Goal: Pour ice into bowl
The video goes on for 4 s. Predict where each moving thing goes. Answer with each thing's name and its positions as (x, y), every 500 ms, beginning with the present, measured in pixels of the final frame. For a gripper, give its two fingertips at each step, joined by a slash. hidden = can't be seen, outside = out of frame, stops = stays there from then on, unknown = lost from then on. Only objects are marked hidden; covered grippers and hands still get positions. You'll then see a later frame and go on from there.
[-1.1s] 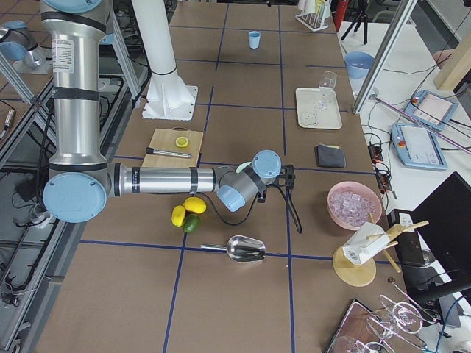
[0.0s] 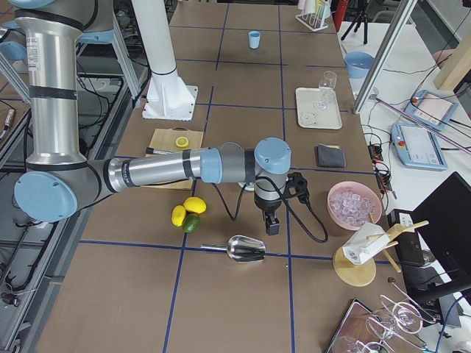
robot's left gripper: outside outside outside outside/(248, 3) outside outside outside stops
robot's right gripper: (263, 206)/(270, 231) (262, 198)/(269, 222) (260, 201)/(267, 226) (257, 203)/(263, 228) (256, 204)/(261, 229) (256, 202)/(262, 227) stops

